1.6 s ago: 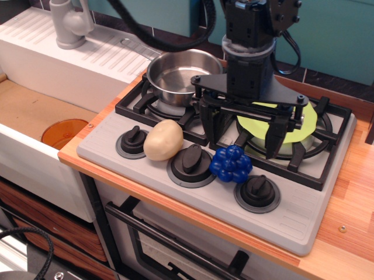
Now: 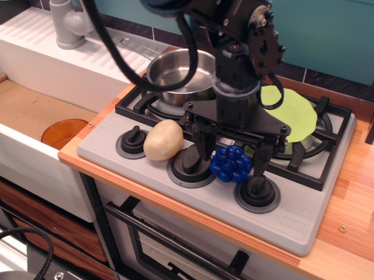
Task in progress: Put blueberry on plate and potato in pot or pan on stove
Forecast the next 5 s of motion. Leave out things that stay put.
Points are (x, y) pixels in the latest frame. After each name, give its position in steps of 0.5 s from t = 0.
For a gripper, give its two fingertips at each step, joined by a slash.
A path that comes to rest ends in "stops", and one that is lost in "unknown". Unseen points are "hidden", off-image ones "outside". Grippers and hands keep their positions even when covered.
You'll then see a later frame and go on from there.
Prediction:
blue toy blueberry cluster: (231, 164) (233, 163) (235, 163) (237, 163) (241, 165) (268, 121) (270, 82) (260, 85) (264, 119) (272, 127) (272, 127)
black robot gripper: (206, 160)/(257, 176) (209, 164)/(257, 180) (213, 168)/(257, 183) (215, 169)/(259, 183) (217, 168)/(266, 182) (241, 125)/(295, 139) (245, 87)/(295, 99) (237, 88)/(284, 97) (240, 113)/(289, 122) (243, 120)/(294, 131) (225, 111)/(276, 123)

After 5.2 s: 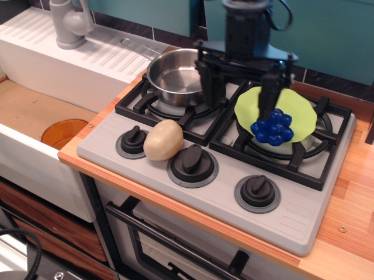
beige toy potato: (164, 140) (164, 140) (164, 140) (164, 140) (164, 140) (164, 140) (163, 140) (163, 139) (163, 129) (161, 103) (160, 78)
black robot gripper: (213, 108)/(264, 120) (198, 101)/(247, 113) (174, 92)/(221, 107) (150, 83)/(196, 102) (145, 100)/(187, 119) (145, 120)/(184, 139) (144, 131)/(182, 149) (146, 133)/(184, 149) (147, 122)/(187, 137) (146, 99)/(187, 114) (144, 76)/(188, 92)

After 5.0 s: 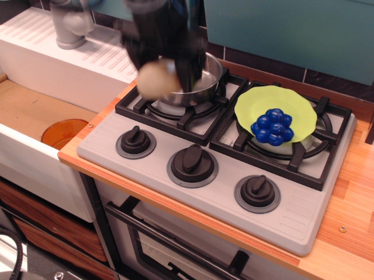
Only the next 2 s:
beige toy potato: (160, 78) (169, 56) (179, 34) (193, 77) (199, 70)
black robot gripper: (144, 76)/(188, 92) (154, 55)/(195, 69) (164, 34)/(202, 47) (171, 58)/(208, 69) (180, 55)/(226, 64)

